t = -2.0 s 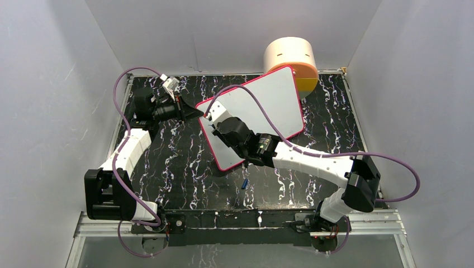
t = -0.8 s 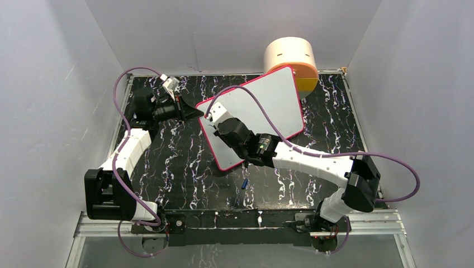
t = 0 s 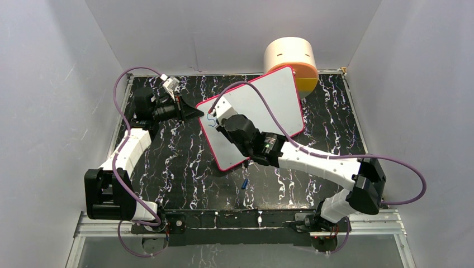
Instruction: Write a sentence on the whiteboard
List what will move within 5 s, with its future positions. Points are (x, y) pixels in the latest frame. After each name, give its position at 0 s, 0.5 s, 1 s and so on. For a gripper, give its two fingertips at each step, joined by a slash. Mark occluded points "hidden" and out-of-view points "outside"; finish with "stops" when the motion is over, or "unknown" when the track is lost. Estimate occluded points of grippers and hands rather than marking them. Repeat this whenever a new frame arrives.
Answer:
marker pen: (218, 129) (218, 128) (218, 128) (217, 128) (218, 129) (219, 130) (219, 129) (220, 127) (222, 124) (225, 123) (227, 122)

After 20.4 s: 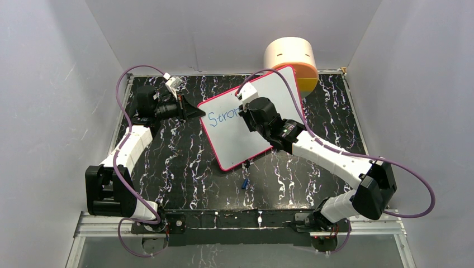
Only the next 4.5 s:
marker pen: (241, 113) (241, 116) (242, 117) (242, 114) (242, 113) (242, 113) (243, 117) stops
robot's right gripper: (247, 115)/(249, 114) (248, 119)/(250, 118) (251, 120)/(253, 119) (252, 118)/(254, 117) (250, 114)/(252, 113) (251, 117)/(253, 115) (253, 121)/(254, 120) (254, 126)/(255, 125) (252, 129)/(253, 128) (249, 126)/(251, 125)

